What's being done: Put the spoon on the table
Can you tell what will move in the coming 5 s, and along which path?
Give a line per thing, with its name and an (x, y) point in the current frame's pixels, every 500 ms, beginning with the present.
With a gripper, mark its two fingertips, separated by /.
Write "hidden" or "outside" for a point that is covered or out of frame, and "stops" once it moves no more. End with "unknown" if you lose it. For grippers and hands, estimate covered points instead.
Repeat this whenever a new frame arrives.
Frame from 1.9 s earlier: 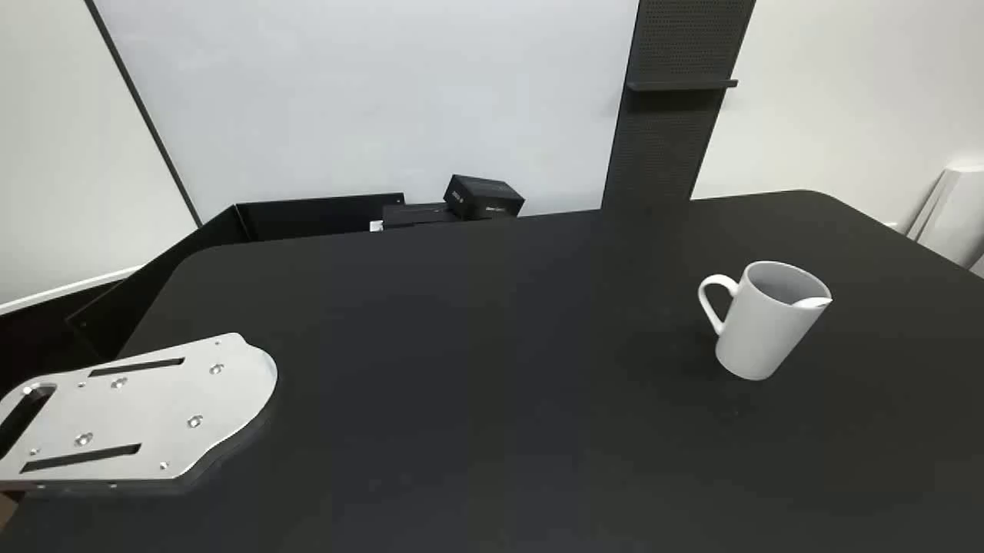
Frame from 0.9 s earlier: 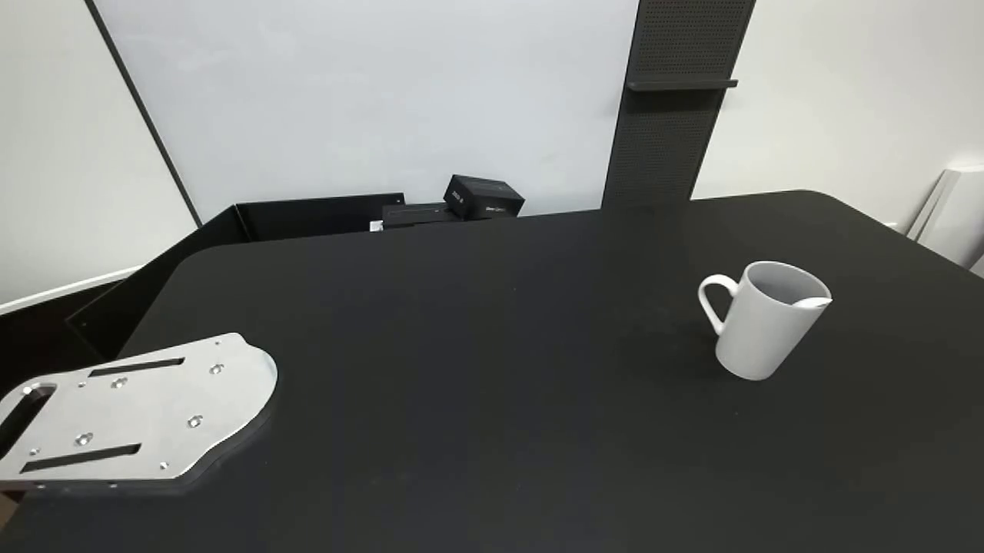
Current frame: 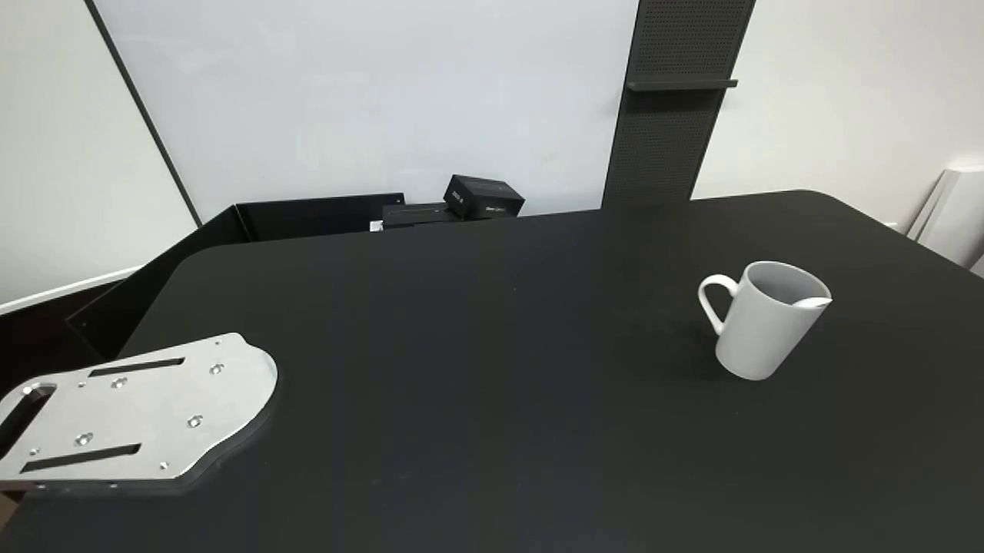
gripper: outside (972, 125)/(892, 106) (901, 177)/(819, 149) (899, 207)/(816, 165) (852, 298)/(760, 243) (844, 311)/(751, 254) (844, 312)/(751, 255) (862, 300)/(771, 245) (879, 298)/(791, 243) (875, 305)/(790, 249) (868, 317)/(788, 260)

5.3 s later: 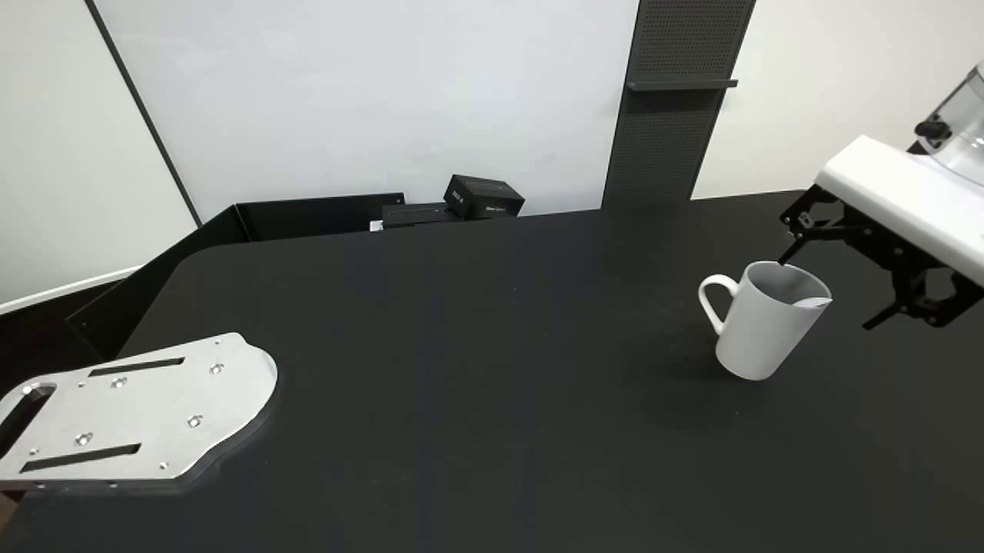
gripper: (864, 321)/(785, 264) (862, 323)/(786, 264) (848, 321)/(791, 275) (829, 318)/(790, 287) (844, 318)/(770, 262) (817, 304)/(777, 271) (805, 296)/(786, 281) (832, 310)/(776, 266) (839, 317)/(763, 262) (839, 314)/(760, 262) (850, 308)/(771, 258)

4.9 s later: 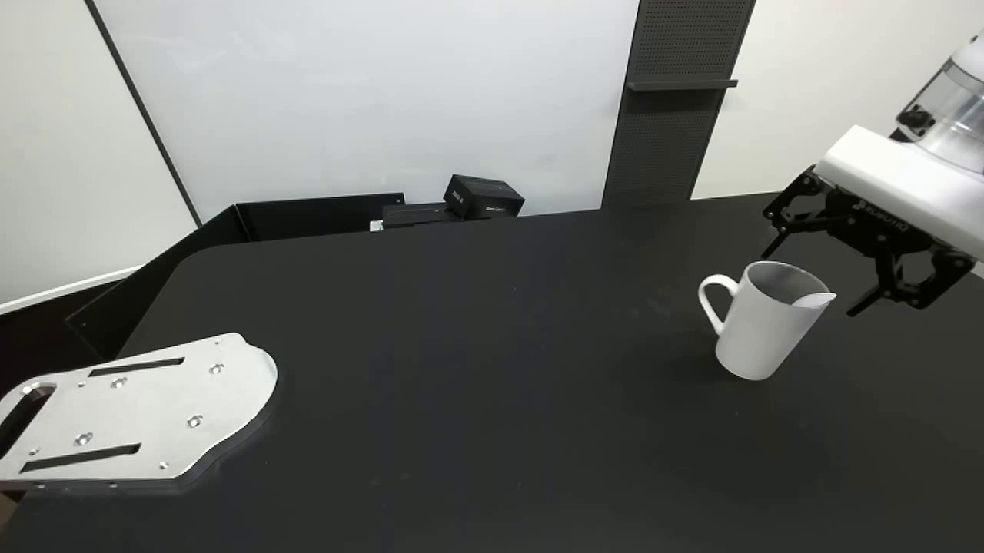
white plastic spoon: (786, 320) (785, 319) (781, 312) (797, 295) (823, 235) (852, 176) (938, 203) (981, 263) (966, 325) (947, 366) (930, 390)
gripper: (847, 310)/(768, 259) (834, 300)/(784, 268) (814, 288)/(804, 282) (810, 262)/(805, 259) (815, 202)/(810, 198) (871, 121)/(866, 118) (957, 129)/(951, 126) outside (963, 285)/(957, 283) (931, 317)/(926, 314) (920, 326)/(902, 319)

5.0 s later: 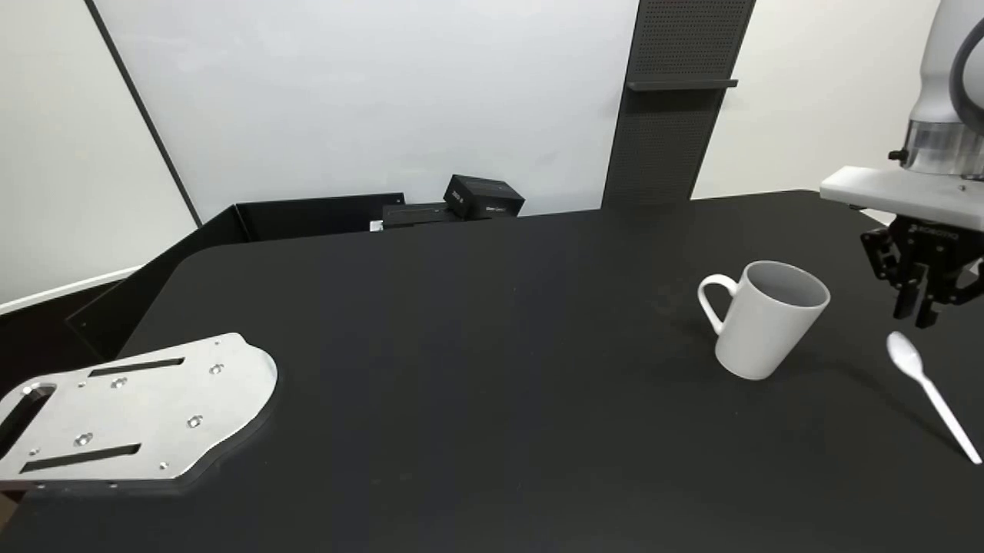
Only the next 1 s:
gripper: (920, 326)/(902, 319) (896, 290)/(840, 264) (890, 258)/(815, 213)

